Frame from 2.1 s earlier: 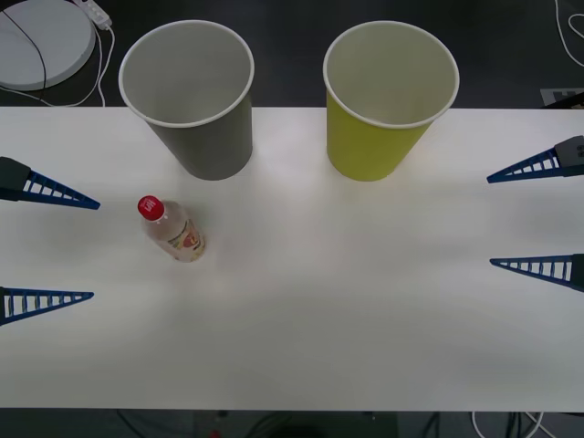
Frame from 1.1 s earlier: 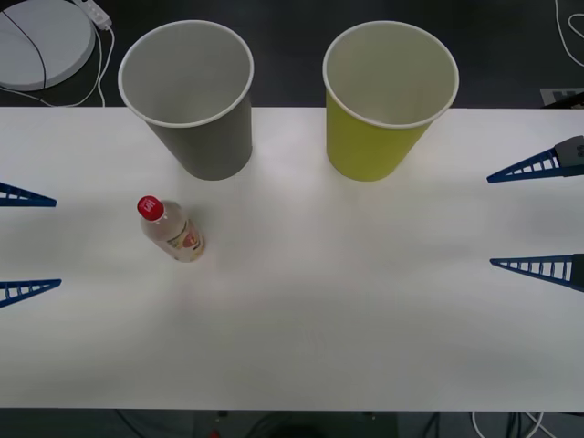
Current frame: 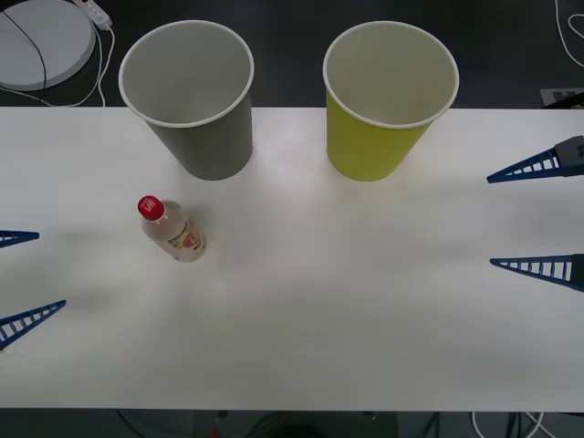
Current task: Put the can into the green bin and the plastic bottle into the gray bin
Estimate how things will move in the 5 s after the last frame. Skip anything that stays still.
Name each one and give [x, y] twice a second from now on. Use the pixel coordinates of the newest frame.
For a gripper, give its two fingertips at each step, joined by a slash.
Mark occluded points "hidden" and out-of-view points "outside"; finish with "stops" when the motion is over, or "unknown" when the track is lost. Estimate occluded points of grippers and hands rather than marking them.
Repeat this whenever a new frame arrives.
plastic bottle with red cap: [173, 231] [173, 231] [173, 231] [173, 231] [173, 231] [173, 231] [173, 231] [173, 229] [172, 228] [168, 227] [152, 224]
robot's left gripper: [62, 301]/[38, 239] [99, 297]/[72, 240] [134, 281]/[102, 230] [166, 267]/[133, 219] [186, 253]/[151, 207] [199, 237]/[161, 197] [209, 233]/[170, 193] [207, 229]/[179, 199] [195, 217]/[188, 209] [190, 218]/[183, 210] [175, 216]/[168, 208]

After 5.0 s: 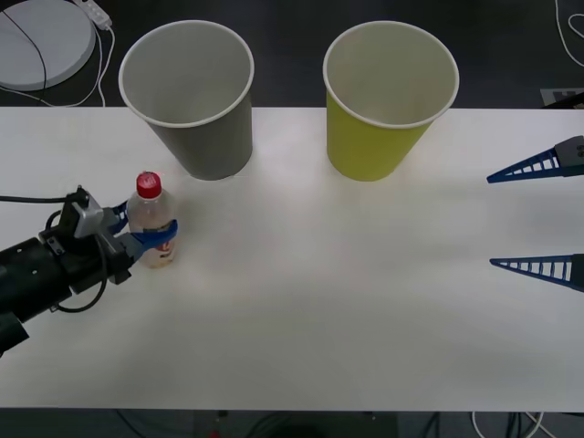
plastic bottle with red cap: [152, 224] [125, 218] [94, 209] [55, 195] [16, 180] [4, 154] [0, 136] [1, 120] [21, 99] [38, 71] [58, 43]
robot's left gripper: [175, 216]/[168, 208] [149, 208]/[142, 200] [121, 198]/[113, 190] [79, 188]/[72, 179] [45, 171]/[38, 162] [11, 145]/[5, 135] [20, 129]/[14, 119] [25, 119]/[20, 109] [52, 101]/[47, 92] [63, 78]/[59, 68] [92, 54]/[88, 45]

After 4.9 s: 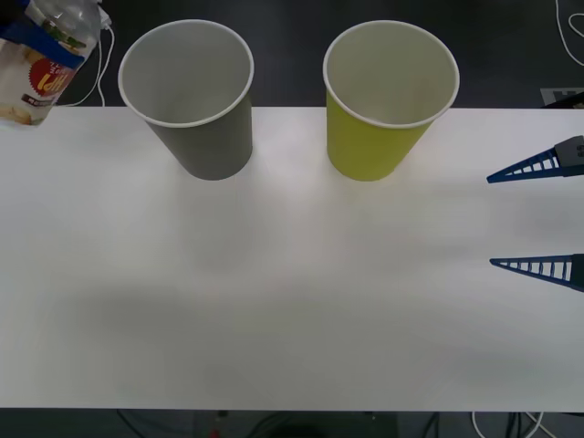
plastic bottle with red cap: [49, 48] [83, 27] [120, 3] [166, 0] [189, 2] [206, 92] [209, 110] stops
robot's left gripper: [82, 58]/[78, 49] [115, 38]/[111, 30] [150, 15]/[146, 6] [191, 14]/[187, 5] [212, 19]/[207, 7] [224, 38]/outside [224, 37]/outside [203, 48]/outside [164, 74]/[148, 24] [128, 105]/[120, 56] [124, 130]/[119, 79]

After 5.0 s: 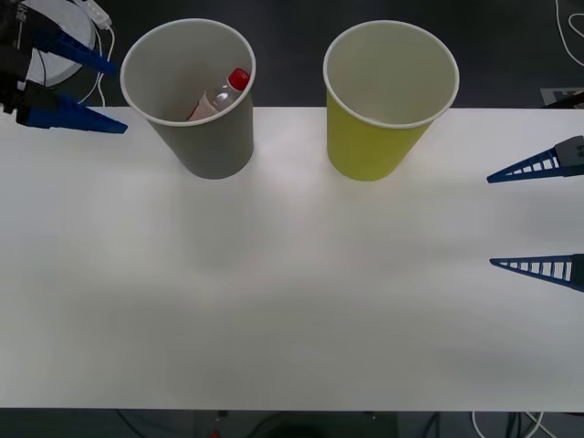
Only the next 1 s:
robot's left gripper: [124, 130]/[119, 79] [129, 160]/[125, 103] [116, 212]/[116, 146]

